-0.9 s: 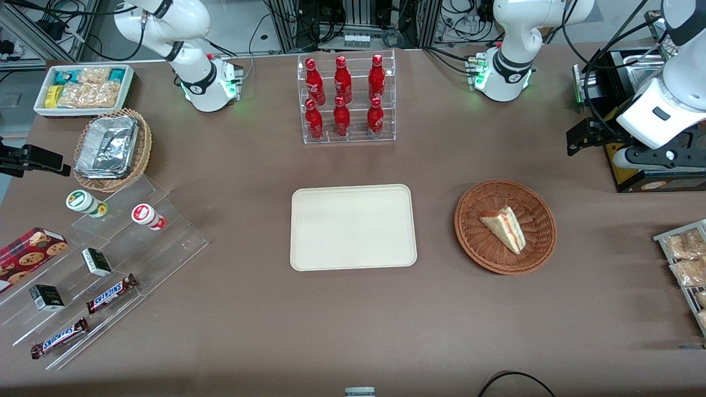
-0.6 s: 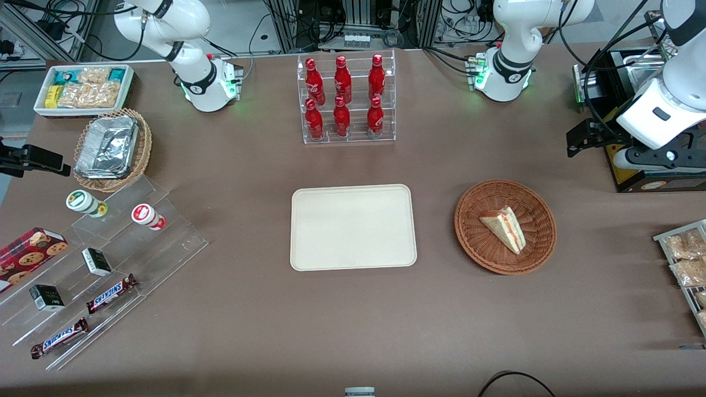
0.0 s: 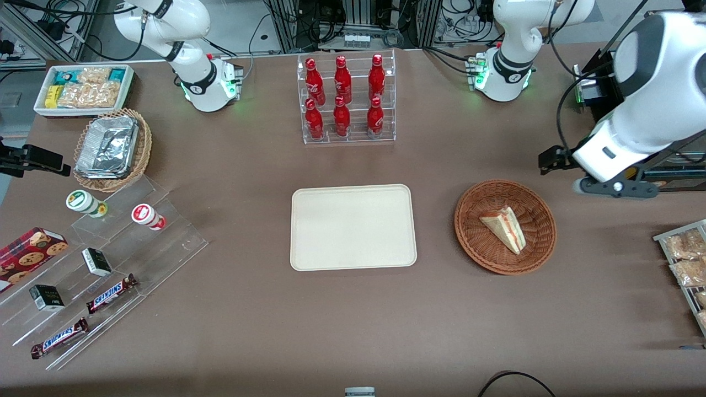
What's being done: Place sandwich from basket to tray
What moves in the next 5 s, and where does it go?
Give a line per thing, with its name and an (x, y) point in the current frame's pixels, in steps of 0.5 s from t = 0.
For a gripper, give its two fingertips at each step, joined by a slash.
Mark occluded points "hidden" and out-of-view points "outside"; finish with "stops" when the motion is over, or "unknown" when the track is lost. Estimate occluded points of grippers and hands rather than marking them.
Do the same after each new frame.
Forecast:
triangular sandwich: (505, 228) (505, 228) (505, 228) (505, 228) (505, 228) (505, 228) (505, 228) (503, 228) (493, 230) (433, 234) (396, 231)
gripper: (544, 171)/(585, 174) (518, 191)/(555, 191) (508, 203)/(540, 195) (504, 214)/(524, 197) (498, 218)/(515, 199) (497, 229)/(514, 209) (494, 229)/(510, 210) (500, 217)/(507, 211) (491, 220)/(496, 217) (421, 218)/(427, 216) (368, 213)/(374, 211)

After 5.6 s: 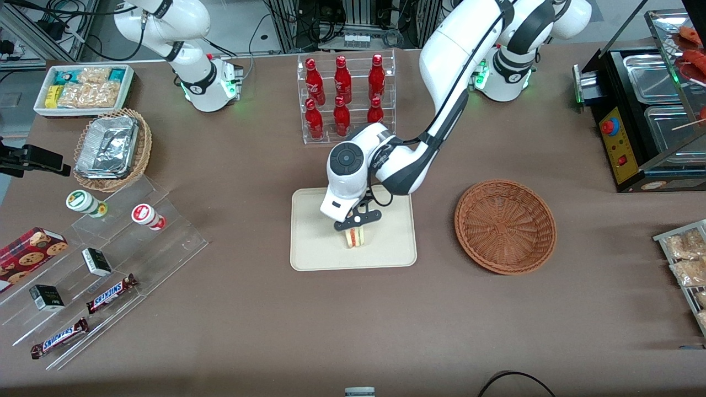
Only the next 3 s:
gripper: (348, 212)/(354, 210) (348, 216)/(354, 214) (347, 218)/(354, 215) (334, 221)/(360, 211) (341, 218)/(374, 208) (388, 235)/(423, 224) (469, 236)/(507, 229)

